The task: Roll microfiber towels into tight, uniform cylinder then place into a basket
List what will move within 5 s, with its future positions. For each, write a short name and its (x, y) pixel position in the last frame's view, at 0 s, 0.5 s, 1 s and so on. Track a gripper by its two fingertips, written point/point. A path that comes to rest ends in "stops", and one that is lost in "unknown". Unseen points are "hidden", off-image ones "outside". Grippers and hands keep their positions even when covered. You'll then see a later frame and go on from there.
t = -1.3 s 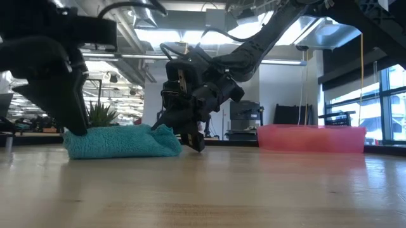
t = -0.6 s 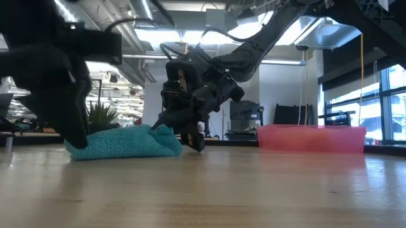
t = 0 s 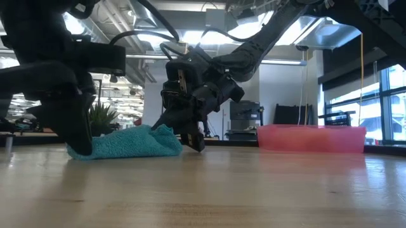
teal microfiber towel: (124, 143) (124, 142) (123, 141) (122, 140) (122, 141) (122, 141) (126, 143) (129, 144) (131, 144) (133, 143) (135, 142)
robot's left gripper: (90, 153)/(89, 154) (89, 141)/(89, 141) (98, 116)/(98, 116) (103, 125)/(103, 125) (104, 102)/(104, 102) (99, 125)/(99, 125) (96, 137)/(96, 137) (96, 145)/(96, 145) (94, 151)/(94, 151) (98, 151)/(98, 151) (98, 151)/(98, 151)
robot's right gripper: (155, 137)/(156, 139) (157, 140)/(158, 142) (159, 144)/(160, 146) (159, 146)/(160, 148) (163, 150)/(163, 152) (163, 151)/(164, 153) (163, 151)/(164, 153) (163, 152)/(164, 153) (160, 147)/(160, 150) (155, 136)/(157, 147) (164, 116)/(165, 126)

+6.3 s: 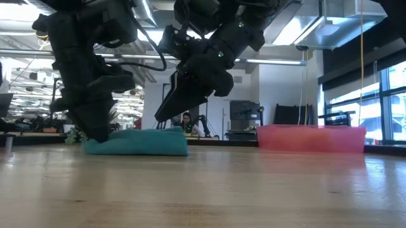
robot's left gripper: (100, 151)/(100, 151) (102, 150)/(102, 150) (105, 150)/(105, 150) (107, 149)/(107, 149) (107, 149)/(107, 149) (107, 149)/(107, 149) (107, 149)/(107, 149) (107, 149)/(107, 149) (107, 149)/(107, 149) (107, 149)/(107, 149) (112, 147)/(112, 147)
robot's right gripper: (159, 117)/(157, 115) (158, 117)/(157, 115) (157, 115)/(156, 114) (157, 115)/(156, 114) (158, 120)/(156, 117) (144, 124)/(146, 117) (142, 154)/(144, 144) (144, 154)/(145, 147) (145, 154)/(149, 151) stops

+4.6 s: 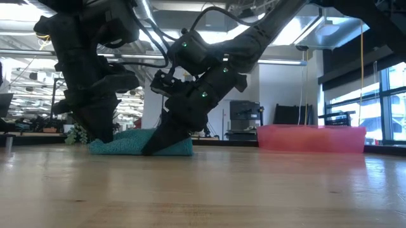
teal microfiber towel: (141, 142) (143, 142) (144, 141) (144, 140) (161, 120) (211, 75) (262, 97) (301, 117) (297, 125) (297, 127) (298, 132)
robot's left gripper: (108, 149)/(108, 149) (112, 147)/(112, 147) (110, 148)/(112, 148) (110, 142)/(116, 141) (121, 85)/(126, 80) (124, 70)/(128, 64) (125, 69)/(129, 64) (127, 68)/(131, 63) stops
robot's right gripper: (147, 154)/(150, 152) (147, 154)/(149, 152) (147, 154)/(149, 152) (148, 154)/(149, 153) (162, 129)/(162, 129) (211, 83)/(211, 83) (277, 92)/(277, 92) (300, 121)/(301, 121) (296, 130)/(297, 129) (295, 131)/(297, 127) (292, 130)/(294, 125)

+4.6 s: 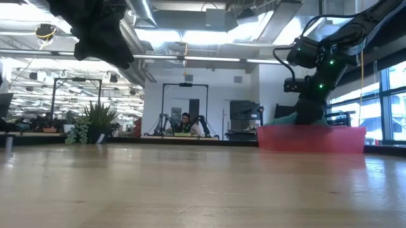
teal microfiber towel: (298, 128) (298, 133) (299, 137) stops
robot's left gripper: (129, 67)/(132, 62) (129, 67)/(132, 61) (129, 67)/(133, 62) (136, 35)/(136, 35) (122, 29)/(122, 29) (107, 39)/(107, 39) (102, 51)/(102, 51) stops
robot's right gripper: (294, 130)/(296, 125) (291, 131)/(293, 126) (281, 113)/(285, 111) (256, 53)/(256, 53) (253, 21)/(252, 22) (271, 40)/(271, 40) (285, 64)/(285, 64) (296, 65)/(296, 65) (294, 68)/(292, 69) (316, 77)/(313, 78) (334, 39)/(330, 40)

